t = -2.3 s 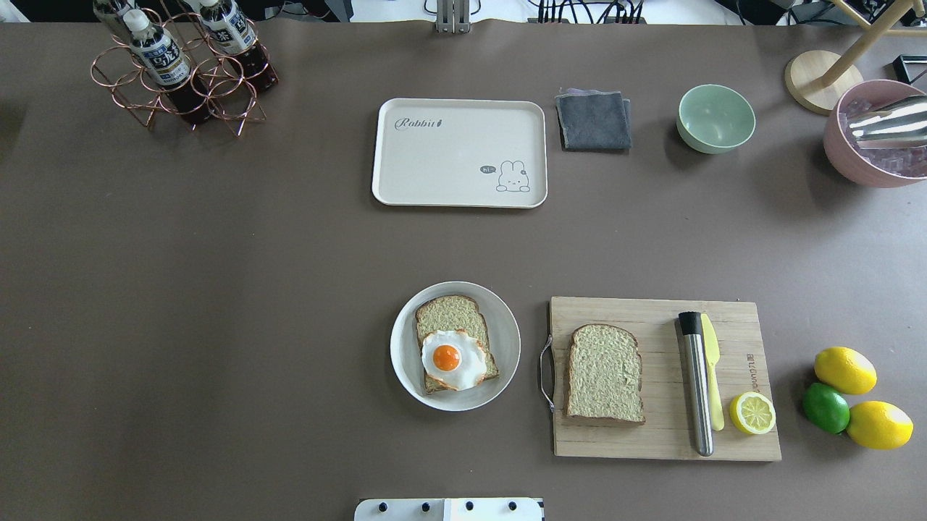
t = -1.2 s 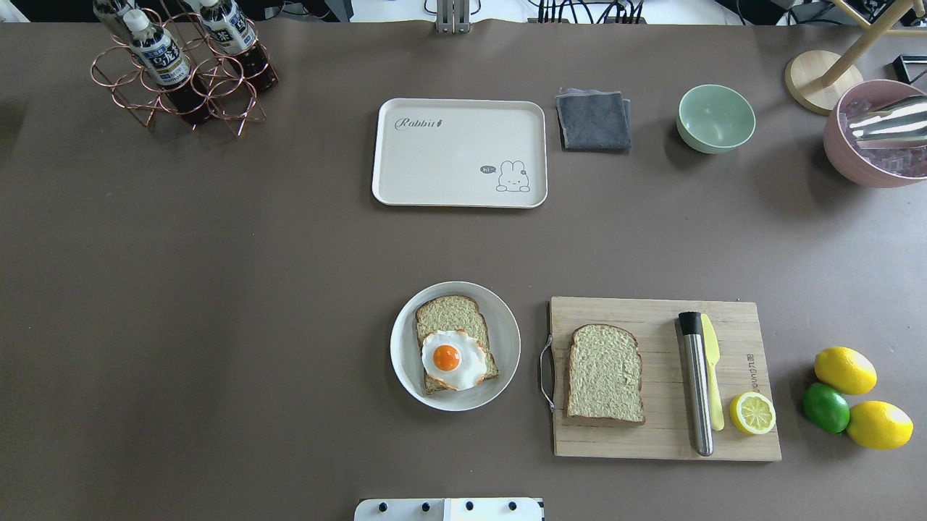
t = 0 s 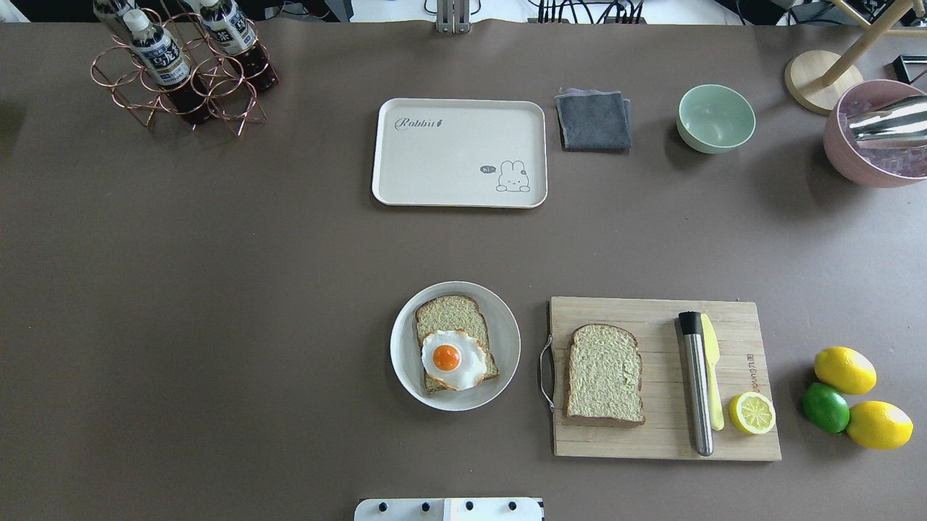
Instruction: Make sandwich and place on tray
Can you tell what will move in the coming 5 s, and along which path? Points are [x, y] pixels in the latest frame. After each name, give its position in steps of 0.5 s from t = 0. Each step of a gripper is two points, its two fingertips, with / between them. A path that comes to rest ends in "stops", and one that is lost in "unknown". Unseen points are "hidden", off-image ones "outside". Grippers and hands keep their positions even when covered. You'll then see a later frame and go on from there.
robot's left gripper: outside outside outside outside/[25, 165] [8, 142]/[42, 164] [21, 143]/[56, 165] [50, 147]/[87, 165] [70, 145]/[108, 163] stops
robot's right gripper: outside [896, 183]/outside [808, 181]/[858, 182] [738, 199]/[791, 205] [691, 233]/[744, 239] [651, 266]/[703, 273] [630, 299]/[681, 305] [614, 331]/[665, 337] [607, 349]/[656, 355] [605, 356]/[654, 362] [607, 364]/[644, 368]

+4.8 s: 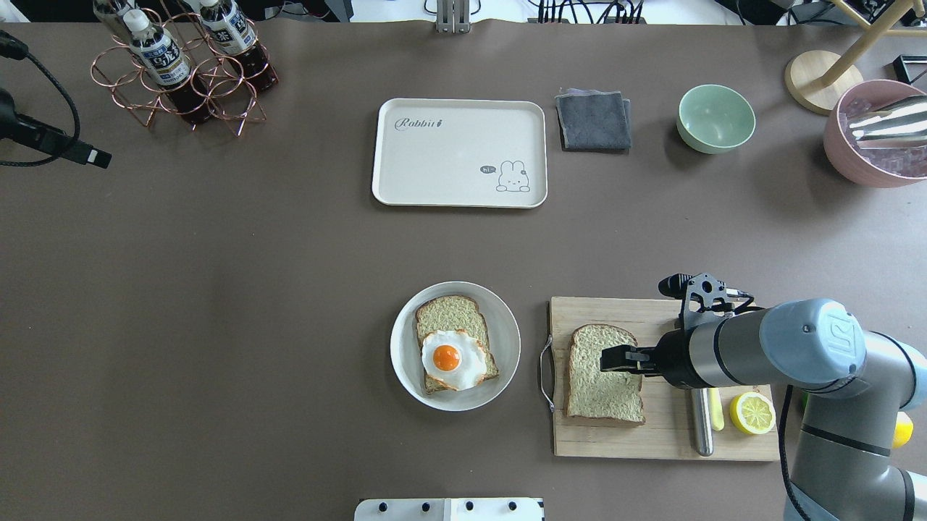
plain bread slice: [604, 373] [604, 373] [598, 373] [594, 364] [569, 342] [523, 326] [487, 333] [464, 343] [456, 341] stops
robot's right gripper: [604, 362]/[650, 367] [610, 366]/[644, 370] [620, 367]/[634, 368] [622, 359]/[625, 360] [614, 335]/[617, 336] [563, 317]/[565, 318] [523, 327]/[525, 328] [502, 338]/[504, 339] [492, 336]/[494, 337] stops

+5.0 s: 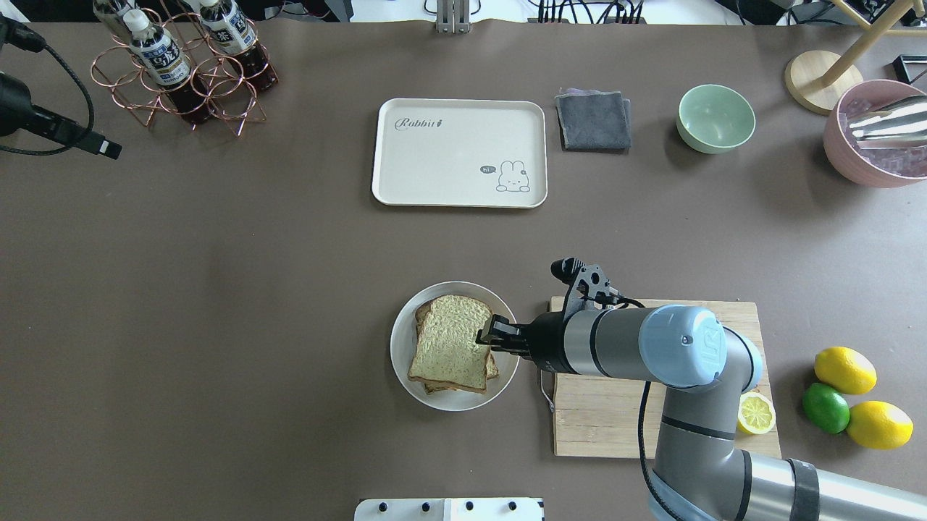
robot's left gripper: [84, 138]/[122, 154] [91, 130]/[129, 146] [147, 122]/[188, 129] [307, 172]/[354, 171] [354, 208]/[402, 209] [354, 255]/[402, 260] [371, 314]/[418, 320] [384, 323]/[415, 327] [388, 324]/[411, 327] [394, 336]/[412, 339] [393, 341]/[412, 344]
robot's right gripper: [487, 337]/[493, 340] [476, 303]/[514, 322] [513, 242]/[555, 268] [643, 146]/[687, 171] [765, 131]/[820, 147] [866, 193]/outside outside outside outside outside outside

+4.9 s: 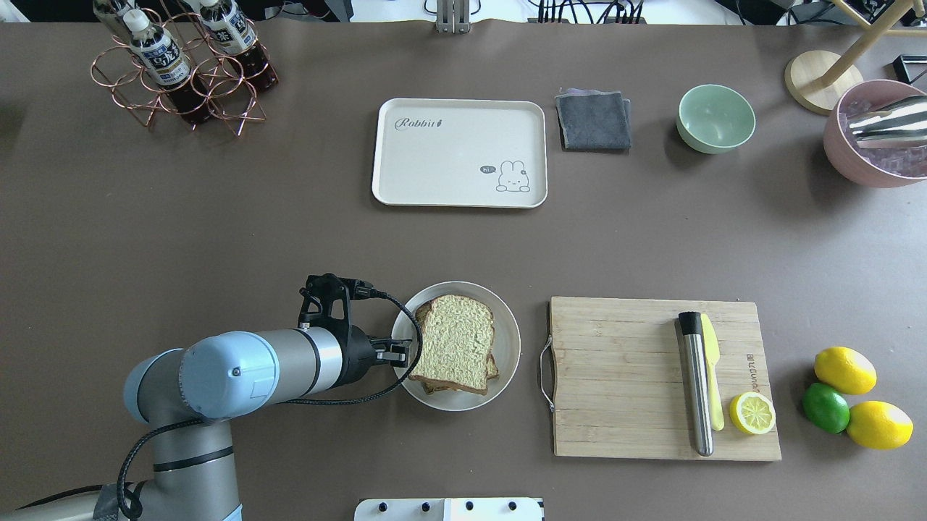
plain bread slice: [453, 344] [453, 344] [453, 344] [453, 347] [450, 353] [449, 355] [456, 358] [476, 348] [498, 318] [496, 264] [493, 192]
round white plate: [455, 346] [455, 346] [455, 346] [454, 348] [453, 355] [451, 356] [458, 359] [479, 351] [503, 324] [498, 270] [493, 198]
bread slice with egg topping: [456, 343] [456, 343] [456, 343] [455, 345] [452, 352] [450, 353] [457, 356] [478, 349] [501, 324] [497, 271] [492, 199]
robot's left gripper: [394, 341]/[413, 345] [390, 336]/[408, 339] [388, 337]/[406, 339] [391, 341]/[406, 343] [399, 344]/[402, 345] [395, 339]/[398, 340] [401, 340]/[403, 341] [416, 346]/[418, 346] [439, 333]/[441, 332] [439, 293]/[441, 292] [437, 228]/[439, 227]

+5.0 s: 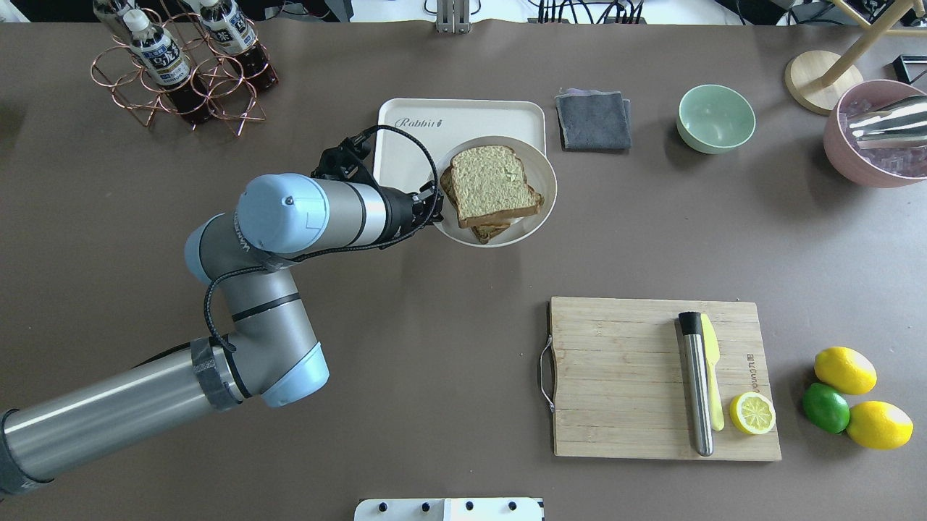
plain bread slice: [492, 185] [479, 132] [473, 118] [476, 130] [474, 137] stops
round white plate: [492, 191] [478, 138] [469, 123] [470, 136] [469, 143] stops
bread slice with egg topping: [491, 192] [478, 140] [470, 126] [472, 137] [470, 145] stops
robot's left gripper: [438, 222]/[440, 220] [435, 162]/[437, 160] [424, 147]/[426, 145] [428, 162]/[429, 160] [427, 166]/[429, 165] [419, 170]/[427, 164] [398, 163]/[433, 136] [357, 148]/[399, 121] [305, 129]/[354, 118] [256, 103]/[308, 105] [165, 91]/[215, 102]

